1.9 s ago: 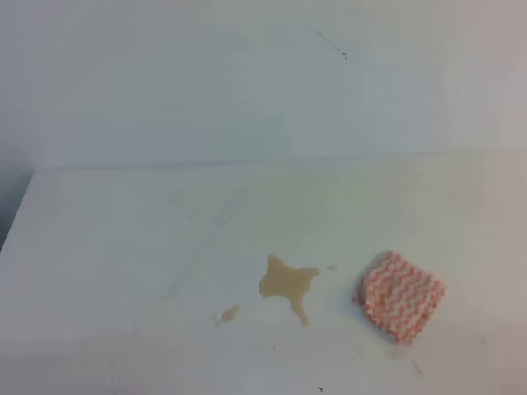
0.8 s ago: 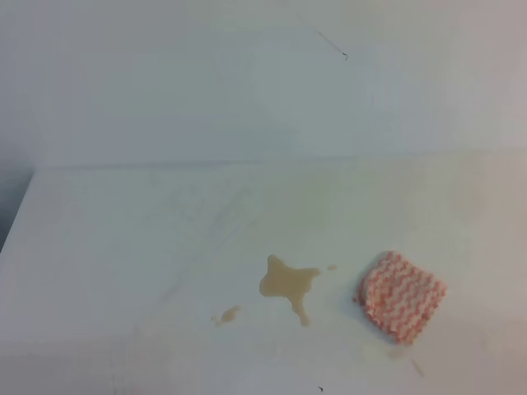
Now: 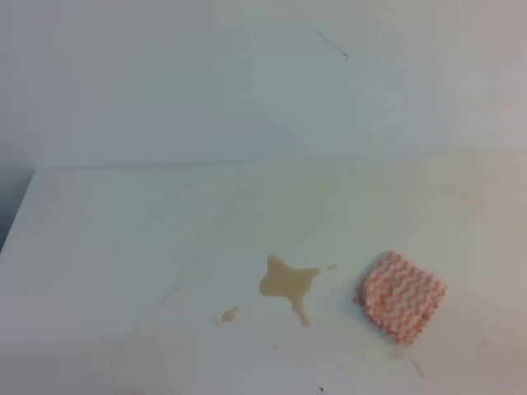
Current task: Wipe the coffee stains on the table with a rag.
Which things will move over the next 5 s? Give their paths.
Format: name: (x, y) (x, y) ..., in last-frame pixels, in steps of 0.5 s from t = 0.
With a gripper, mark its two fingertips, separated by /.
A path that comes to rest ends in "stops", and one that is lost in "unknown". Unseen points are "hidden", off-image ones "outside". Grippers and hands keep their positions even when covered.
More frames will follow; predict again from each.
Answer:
pink and white striped rag: (400, 296) (400, 296) (400, 296) (400, 296) (400, 296) (400, 296) (400, 296) (397, 297) (359, 266) (307, 249) (307, 278)
black robot gripper: outside outside outside outside outside (445, 251)/(450, 268) (395, 279)/(410, 301) (377, 300)/(401, 323) (339, 260)/(362, 279) (289, 241)/(312, 251) (294, 281)/(322, 290)

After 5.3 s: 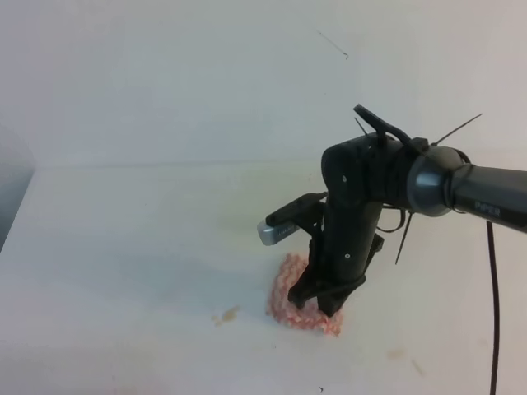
pink and white striped rag: (306, 296) (354, 268) (386, 253) (403, 265) (406, 287) stops
black robot gripper: (297, 305)/(329, 314) (349, 253)/(379, 268) (381, 236)/(399, 250) (403, 228)/(410, 241) outside outside outside outside outside outside outside

